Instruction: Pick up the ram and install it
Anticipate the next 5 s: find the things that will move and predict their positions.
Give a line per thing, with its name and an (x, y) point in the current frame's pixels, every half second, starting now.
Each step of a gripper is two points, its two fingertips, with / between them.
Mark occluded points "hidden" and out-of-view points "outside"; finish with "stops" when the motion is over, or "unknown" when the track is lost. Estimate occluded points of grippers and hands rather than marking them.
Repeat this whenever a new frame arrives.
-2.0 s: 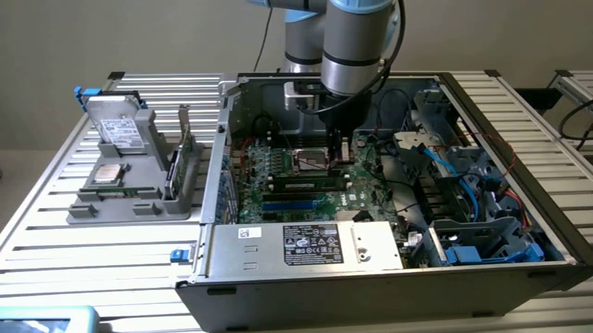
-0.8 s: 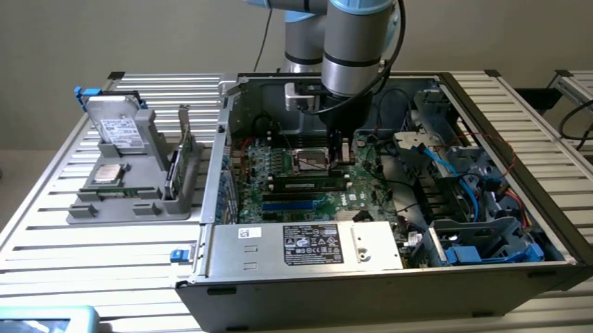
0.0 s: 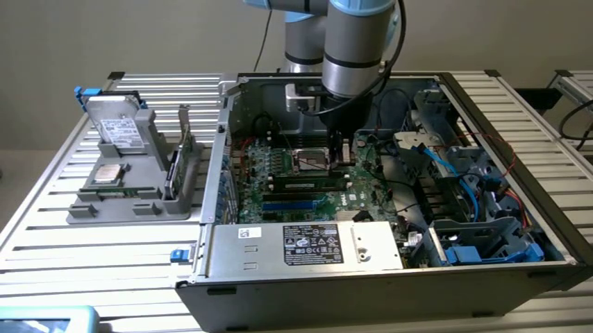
gripper: (334, 177)/(334, 177) (334, 177)/(334, 178) (334, 178)/(334, 178) (334, 179)/(334, 179) (334, 179)/(334, 179) (334, 179)/(334, 180) (334, 180)/(334, 180) (329, 177)/(329, 177) (318, 177)/(318, 177) (306, 177)/(306, 177) (302, 177)/(302, 177)

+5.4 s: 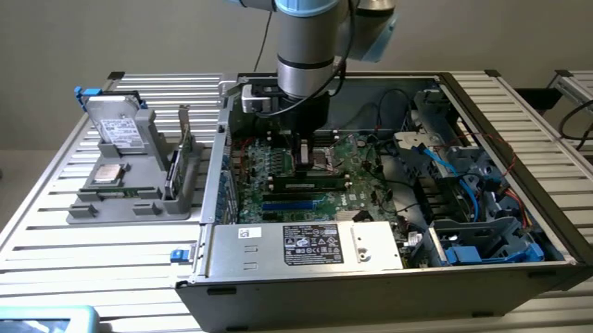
gripper: (300, 177)/(300, 177) (299, 178)/(299, 179) (299, 179)/(299, 179) (299, 179)/(299, 180) (301, 173)/(301, 173) (309, 170)/(309, 170) (318, 170)/(318, 170) stops

